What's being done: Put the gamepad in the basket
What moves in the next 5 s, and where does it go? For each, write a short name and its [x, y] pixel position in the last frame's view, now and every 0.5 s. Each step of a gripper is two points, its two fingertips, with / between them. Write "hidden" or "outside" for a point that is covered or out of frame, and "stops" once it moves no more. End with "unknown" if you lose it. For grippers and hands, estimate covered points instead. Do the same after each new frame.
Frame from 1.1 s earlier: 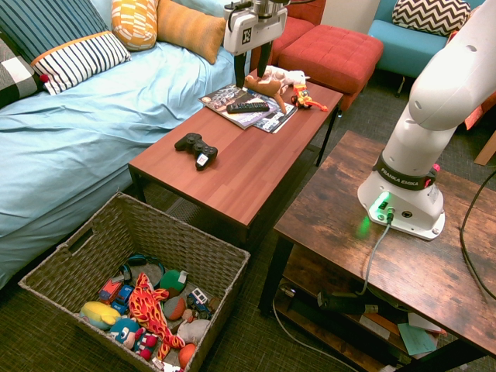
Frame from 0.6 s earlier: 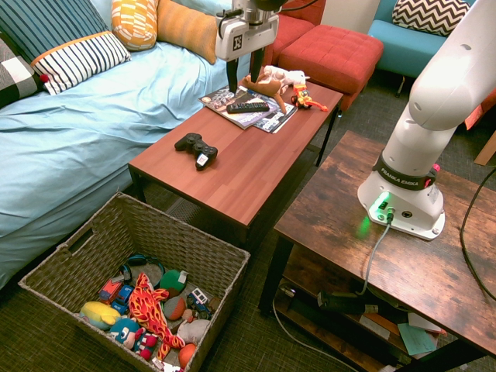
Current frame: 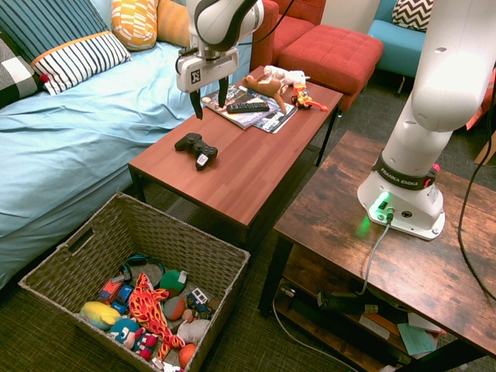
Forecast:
black gamepad: [197, 150] [197, 150] [197, 150] [197, 150] [196, 150] [194, 146] [194, 139] [168, 143] [153, 173] [147, 212] [141, 252]
robot gripper: [200, 119]/[222, 108] [190, 139]/[213, 128] [188, 153]/[211, 143] [185, 158]/[208, 147] [188, 157]/[205, 148] [186, 152]/[203, 143] [187, 144]/[204, 136] [161, 150]/[179, 141] [145, 177]/[163, 167] [139, 213]/[157, 201] [133, 249]/[150, 235]

